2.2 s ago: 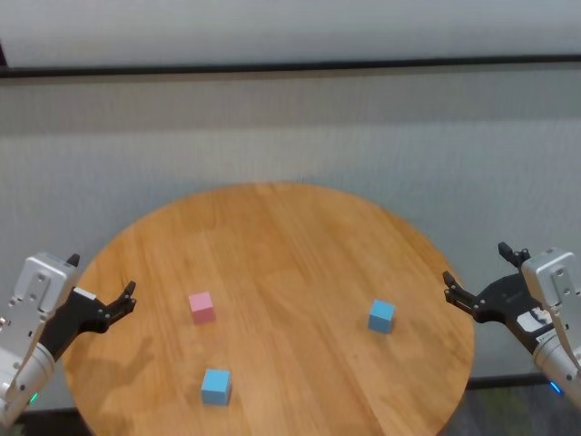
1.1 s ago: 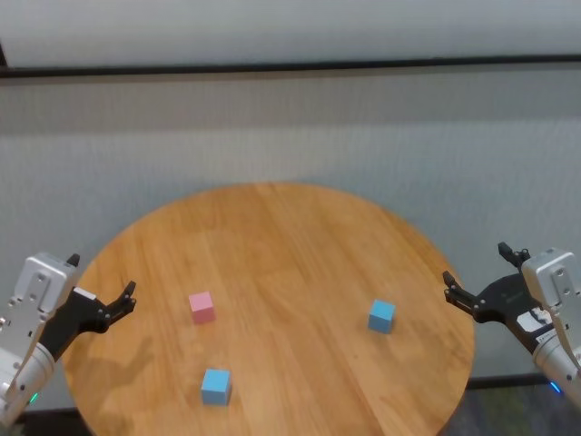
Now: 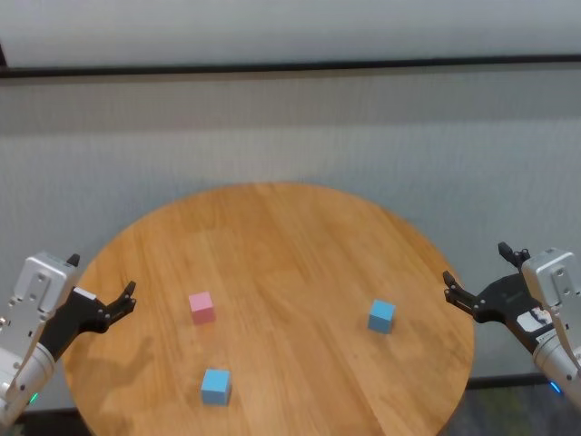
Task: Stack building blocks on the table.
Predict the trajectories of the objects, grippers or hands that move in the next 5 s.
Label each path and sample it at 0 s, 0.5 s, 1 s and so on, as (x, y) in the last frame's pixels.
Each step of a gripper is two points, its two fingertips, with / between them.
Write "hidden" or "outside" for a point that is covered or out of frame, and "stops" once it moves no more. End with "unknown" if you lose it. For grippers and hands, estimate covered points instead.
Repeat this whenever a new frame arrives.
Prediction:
robot's left gripper: (75, 249)/(127, 275) (88, 234)/(139, 264) (109, 211)/(157, 244) (111, 210)/(155, 247) (119, 247)/(159, 290) (149, 289)/(184, 335) (177, 309)/(208, 357) (198, 325)/(227, 374) (206, 339)/(235, 385) (210, 343)/(238, 388) (210, 344)/(238, 388)

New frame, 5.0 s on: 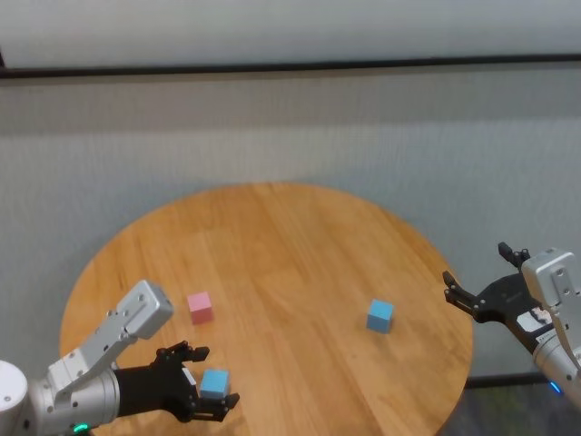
blue cube block: (216, 387) (216, 387) (216, 387) (216, 387) (216, 387) (216, 387) (216, 382) (213, 356) (232, 335) (264, 318) (282, 315)
robot's left gripper: (210, 344)/(238, 388) (208, 343)/(237, 385) (208, 346)/(236, 388) (207, 350)/(236, 391) (209, 355)/(236, 394) (214, 360)/(235, 391) (216, 364)/(232, 387) (214, 339)/(230, 362) (231, 297)/(249, 321) (261, 287)/(279, 310) (279, 291)/(297, 313)

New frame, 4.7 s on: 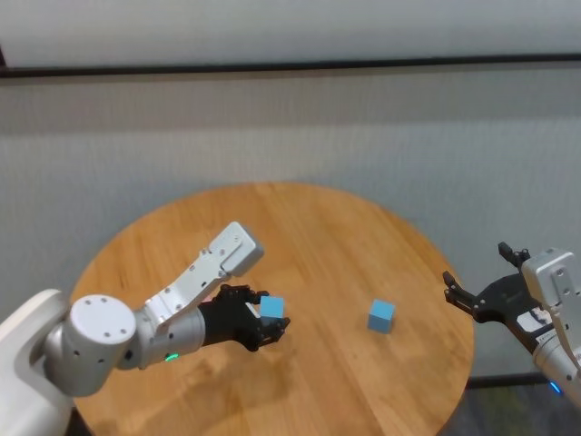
blue cube block: (271, 314) (289, 315) (290, 317) (288, 312) (283, 311) (278, 312) (273, 311) stops
robot's left gripper: (270, 288)/(288, 311) (284, 293)/(303, 314) (287, 296)/(306, 315) (284, 293)/(303, 310) (279, 293)/(299, 310) (271, 291)/(293, 309) (261, 274)/(292, 299) (221, 250)/(258, 278) (164, 235)/(204, 263) (141, 234)/(182, 261) (143, 234)/(184, 262)
robot's right gripper: (447, 274)/(497, 249) (447, 274)/(497, 249) (447, 274)/(497, 249) (447, 274)/(497, 249) (447, 274)/(497, 249) (447, 274)/(497, 249) (447, 274)/(497, 249) (447, 274)/(497, 249) (447, 274)/(497, 249) (442, 276)/(492, 249) (425, 279)/(471, 249)

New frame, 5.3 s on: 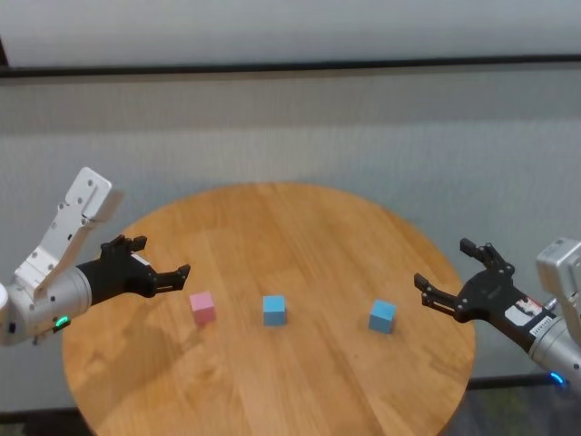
robot's right gripper: (414, 279)/(456, 248) (403, 279)/(438, 249) (389, 292)/(423, 260) (376, 304)/(411, 271) (376, 310)/(411, 279) (370, 314)/(404, 283) (367, 316)/(401, 286) (366, 318)/(401, 289) (364, 321)/(398, 293) stops

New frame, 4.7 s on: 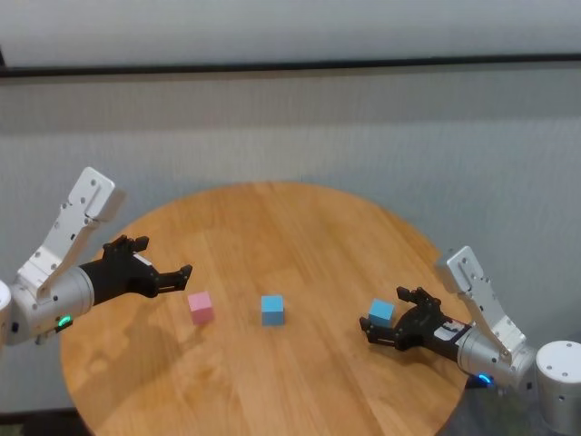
blue cube block: (381, 316) (381, 316) (381, 316) (382, 316) (383, 315) (385, 311) (386, 305) (366, 282) (323, 273) (296, 283) (286, 292)
robot's right gripper: (361, 322)/(396, 295) (359, 322)/(394, 296) (358, 324)/(392, 298) (359, 322)/(390, 300) (364, 317)/(384, 303) (369, 313)/(382, 304) (366, 301)/(380, 292) (345, 278)/(358, 268) (299, 269)/(313, 258) (273, 282)/(286, 271) (263, 290)/(277, 279)

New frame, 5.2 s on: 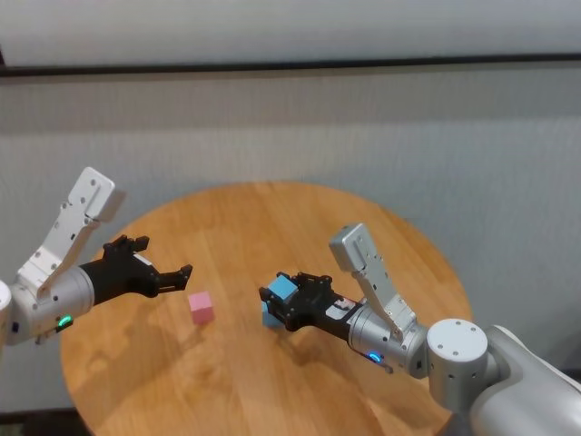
robot's left gripper: (147, 234)/(188, 262) (147, 234)/(188, 262) (147, 234)/(188, 262) (147, 234)/(188, 262) (147, 234)/(188, 262) (147, 234)/(188, 262) (147, 234)/(188, 262) (147, 234)/(188, 262) (147, 234)/(188, 262) (145, 234)/(186, 261) (134, 238)/(177, 264)
robot's right gripper: (261, 292)/(274, 281) (258, 294)/(272, 283) (256, 294)/(269, 283) (256, 292)/(269, 282) (255, 291)/(268, 281) (254, 292)/(267, 282) (249, 293)/(269, 278) (254, 274)/(286, 252) (307, 256)/(348, 232) (355, 276)/(397, 254) (360, 282)/(403, 261)

